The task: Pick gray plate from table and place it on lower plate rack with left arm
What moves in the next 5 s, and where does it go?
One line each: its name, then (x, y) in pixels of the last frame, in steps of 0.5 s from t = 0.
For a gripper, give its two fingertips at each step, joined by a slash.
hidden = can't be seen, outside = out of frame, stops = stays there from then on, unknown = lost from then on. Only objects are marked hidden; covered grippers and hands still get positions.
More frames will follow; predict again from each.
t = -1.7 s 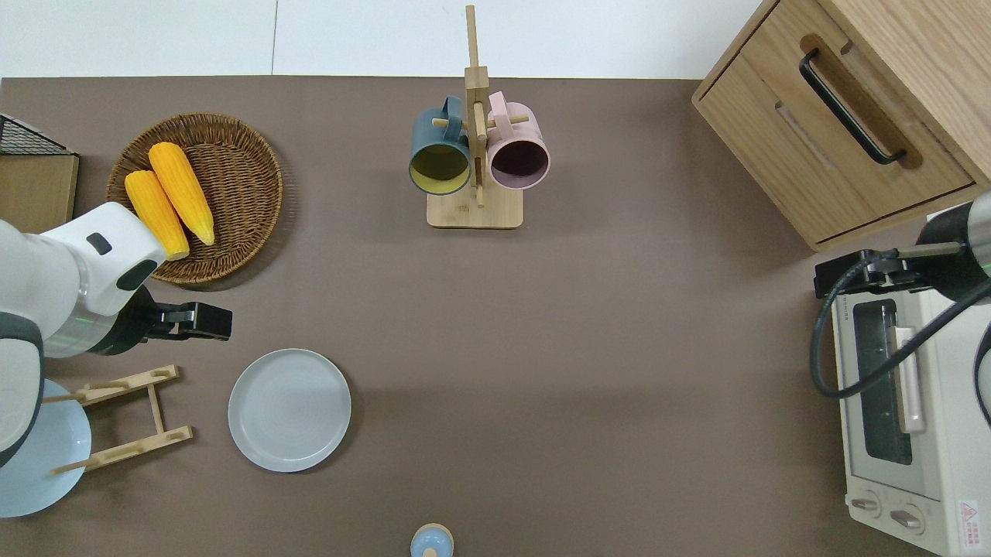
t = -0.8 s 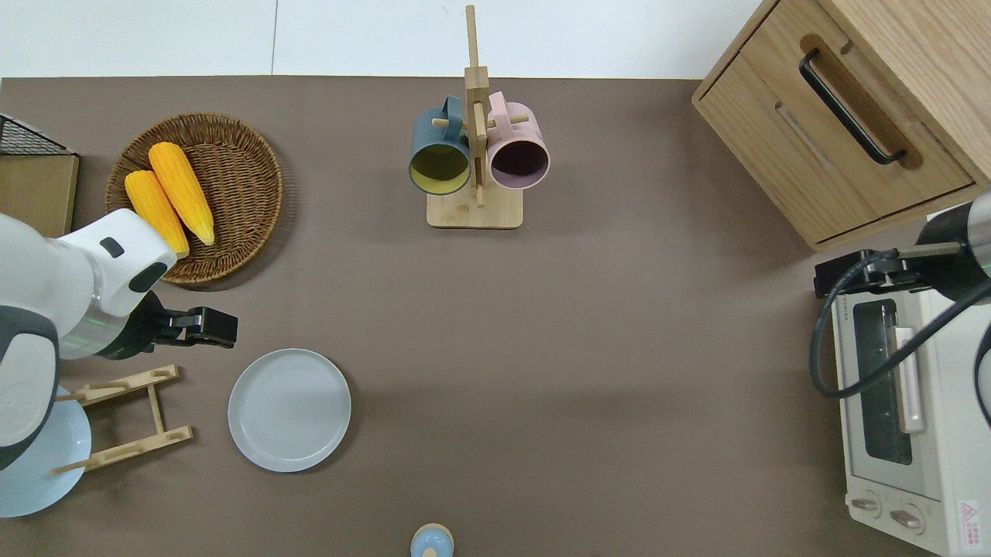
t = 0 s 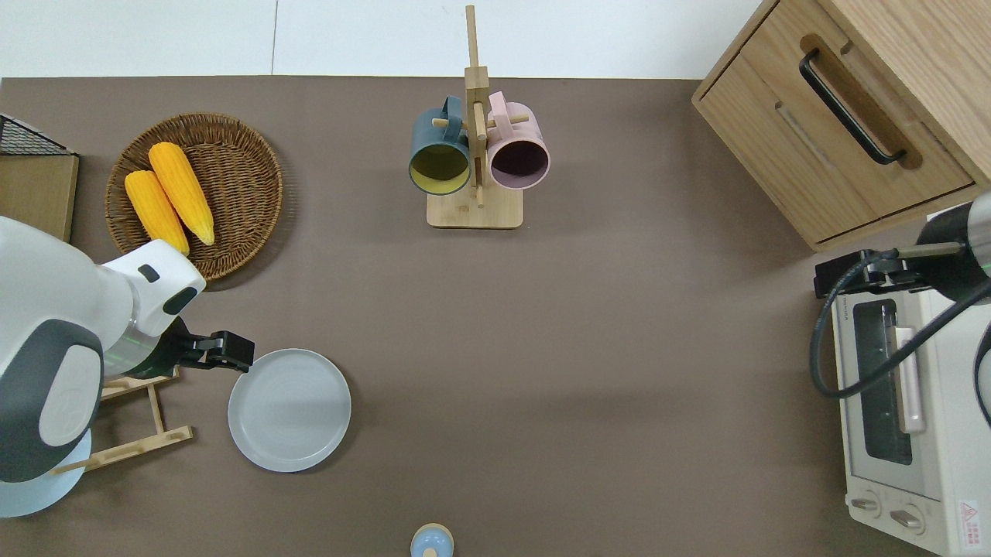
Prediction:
gray plate: (290, 410) (290, 410) (290, 410) (290, 410) (290, 410) (290, 410) (290, 410) (291, 409) (286, 409) (276, 411) (268, 416)
robot's left gripper: (249, 374)/(181, 378) (255, 396)/(190, 398) (258, 400)/(195, 401) (265, 407)/(206, 407) (269, 413)/(212, 414) (274, 412)/(219, 412) (260, 410)/(234, 411) (246, 410)/(241, 410) (240, 410)/(234, 410) (224, 415)/(219, 416) (204, 423)/(200, 423)

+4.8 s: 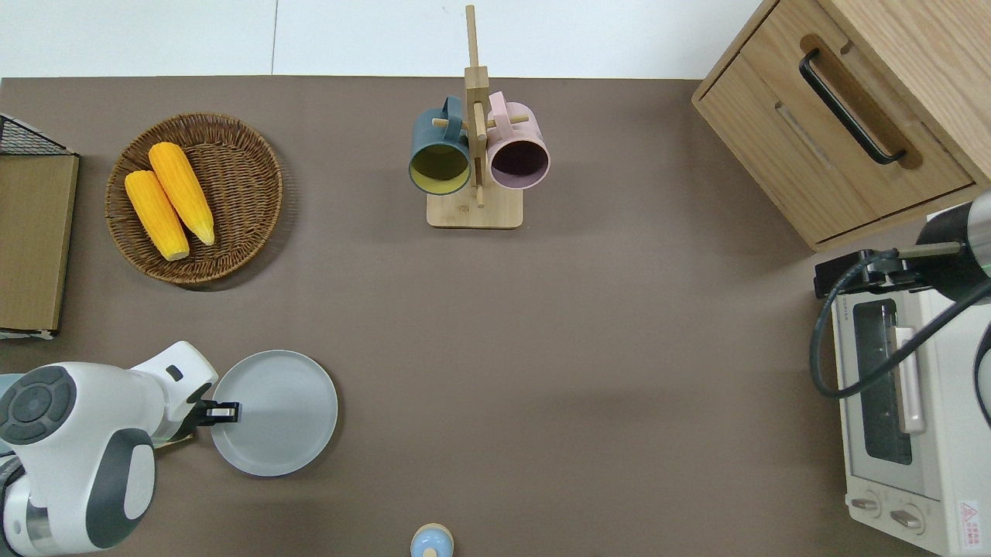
gray plate: (274, 413) (259, 420) (246, 426) (235, 430) (181, 444) (133, 451) (112, 453) (106, 447) (99, 442) (100, 437) (108, 432)
robot's left gripper: (212, 420)/(208, 420) (197, 427)/(193, 427) (185, 430)/(181, 430) (160, 437)/(156, 437) (116, 450)/(110, 451) (56, 461)/(50, 462) (9, 474)/(2, 476) (9, 471)/(2, 473) (23, 462)/(16, 464) (34, 452)/(28, 454) (54, 443)/(48, 445)

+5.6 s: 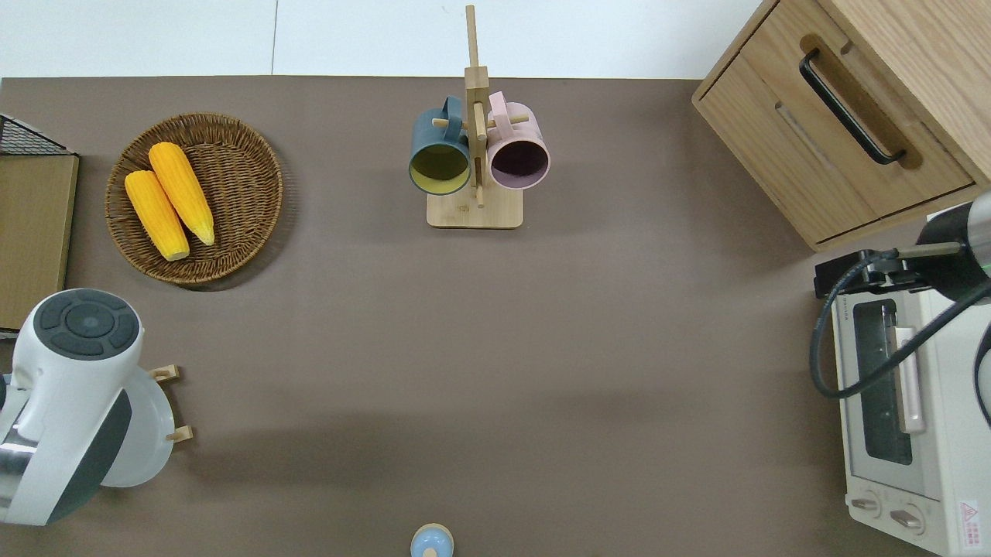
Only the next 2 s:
robot's left gripper: (65, 438)/(39, 447) (97, 423)/(10, 454) (137, 390)/(51, 422) (208, 366)/(123, 392) (256, 345)/(179, 356)

